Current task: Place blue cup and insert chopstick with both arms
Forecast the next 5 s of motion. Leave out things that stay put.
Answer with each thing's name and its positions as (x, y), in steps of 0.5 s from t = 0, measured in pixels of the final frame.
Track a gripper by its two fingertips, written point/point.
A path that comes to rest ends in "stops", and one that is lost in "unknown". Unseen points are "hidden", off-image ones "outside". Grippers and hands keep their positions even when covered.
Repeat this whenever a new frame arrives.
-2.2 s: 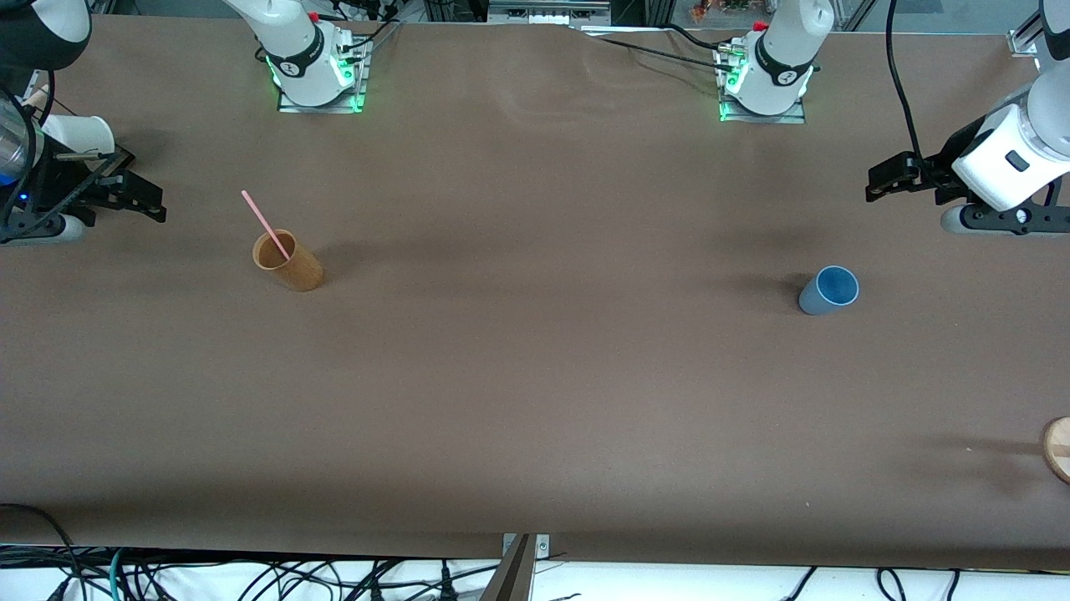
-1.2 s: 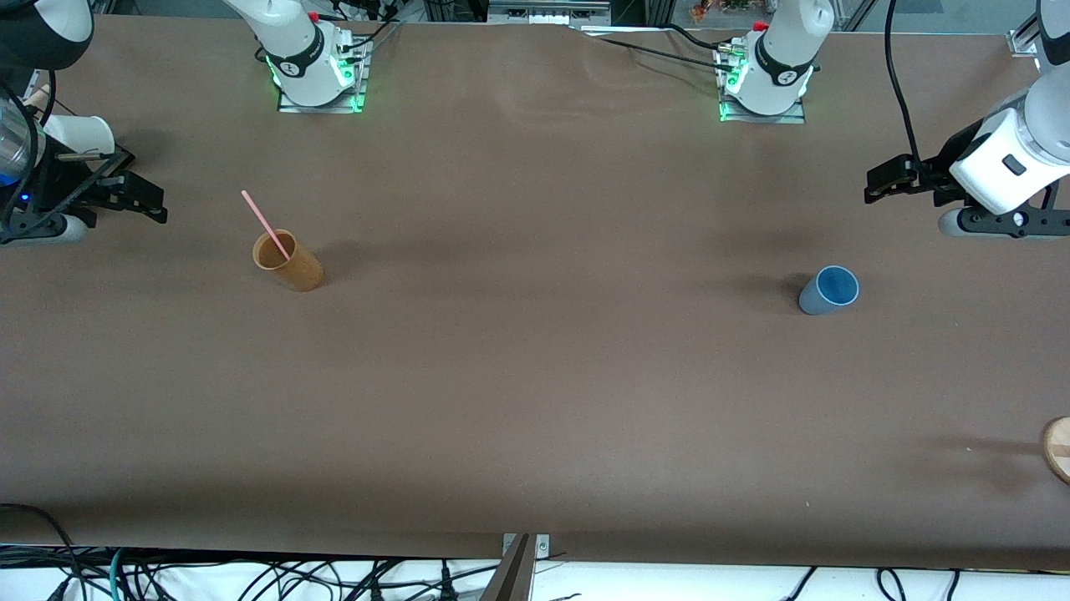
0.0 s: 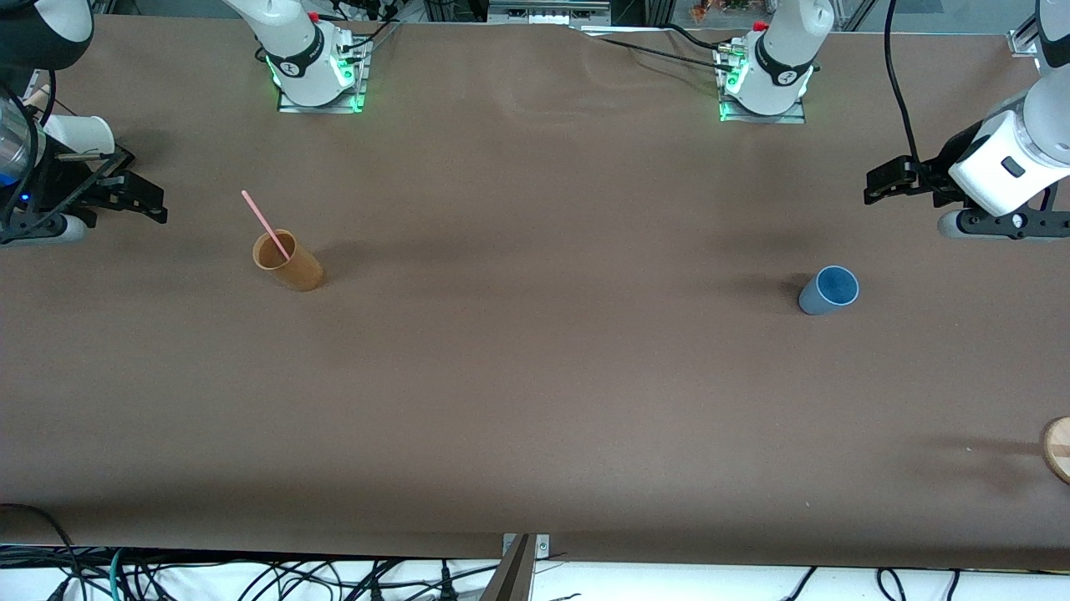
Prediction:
blue cup: (829, 290) (829, 290) (829, 290) (829, 290) (829, 290) (829, 290) (829, 290) (829, 290) (830, 291) (815, 294) (734, 297)
robot's left gripper: (868, 197)/(931, 200) (868, 197)/(931, 200) (866, 199)/(929, 202) (856, 216)/(917, 221) (872, 252)/(927, 258) (855, 268)/(903, 270) (845, 283)/(893, 286) (833, 290)/(876, 292) (844, 292)/(855, 293) (847, 295)/(850, 295) (758, 300)/(761, 300)

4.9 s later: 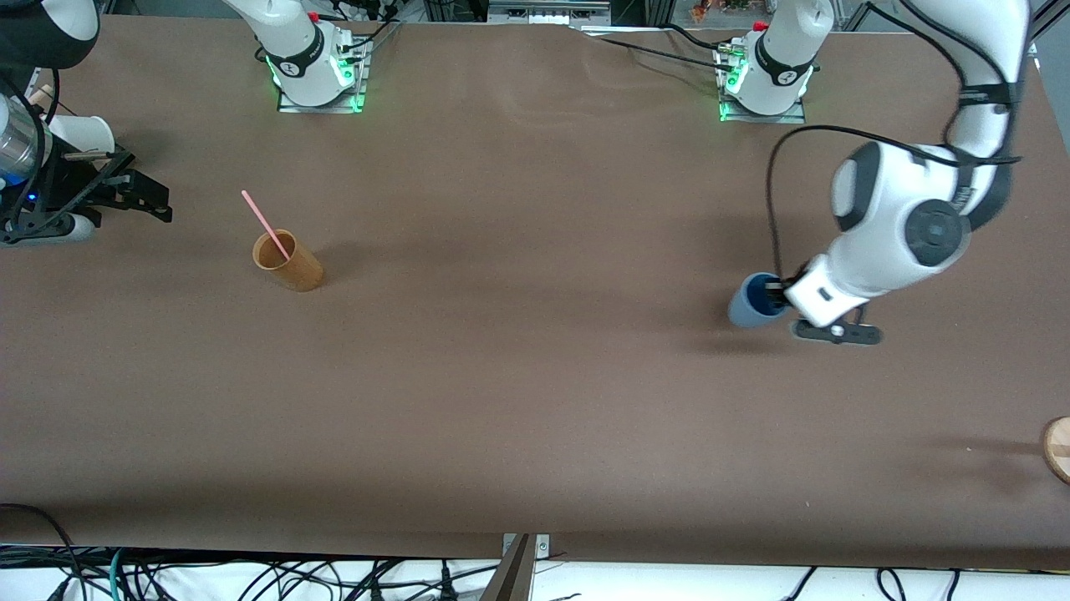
blue cup: (757, 300) (617, 282) hidden hidden hidden (478, 274) stops
pink chopstick: (273, 234) (273, 234) (273, 234) (273, 234) (273, 234) (273, 234) (273, 234) (273, 234) (273, 234) (269, 234) (263, 214)
robot's left gripper: (779, 302)/(782, 302) (623, 279)/(626, 280) (530, 271)/(533, 271) (500, 267)/(503, 267) (492, 269)/(503, 269) (479, 269)/(524, 264) (545, 286)/(600, 285) (703, 289)/(764, 296) (883, 278)/(945, 283) (903, 249)/(959, 249) (885, 222)/(949, 227)
robot's right gripper: (101, 220)/(166, 216) (101, 220)/(166, 216) (101, 220)/(166, 216) (101, 220)/(166, 216) (101, 218)/(166, 214) (139, 213)/(201, 206) (199, 228)/(251, 219) (240, 228)/(275, 218) (255, 222)/(268, 217) (259, 219)/(262, 218) (234, 198)/(238, 197)

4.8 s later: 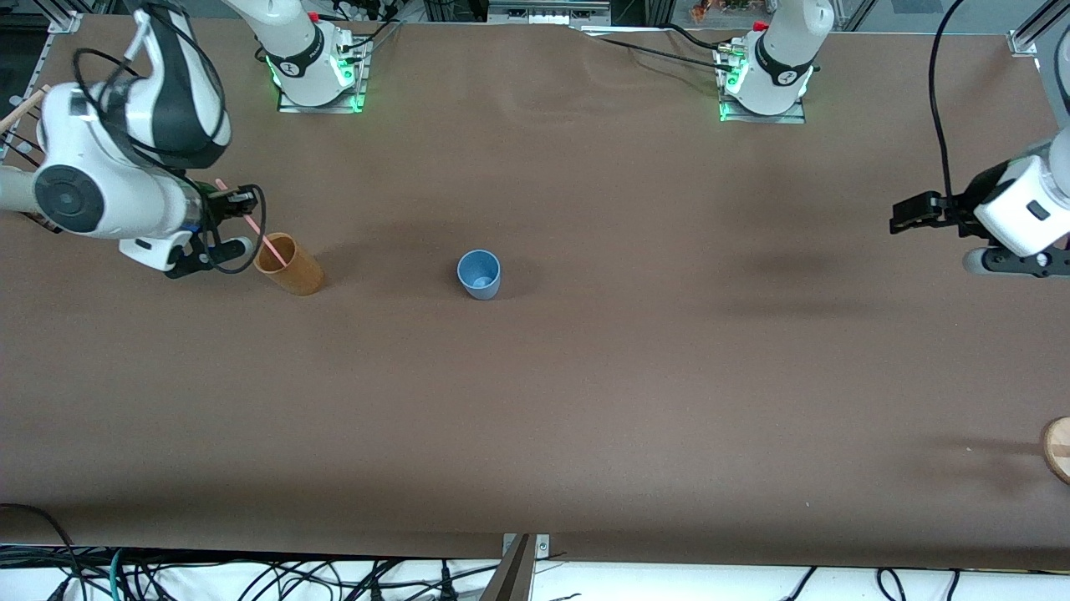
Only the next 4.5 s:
pink chopstick: (256, 227) (281, 184) (391, 192) (442, 222) (467, 234) (477, 243) stops
robot's left gripper: (894, 227)/(957, 230) (876, 218)/(939, 224) (856, 210)/(919, 215) (854, 218)/(915, 222) stops
robot's right gripper: (242, 210)/(246, 209) (259, 164)/(263, 162) (380, 172)/(384, 172) (439, 203)/(443, 204) (467, 217)/(473, 219) (442, 230)/(482, 239) (316, 259)/(372, 262) (186, 252)/(249, 248) (176, 214)/(237, 207) (136, 204)/(198, 203)

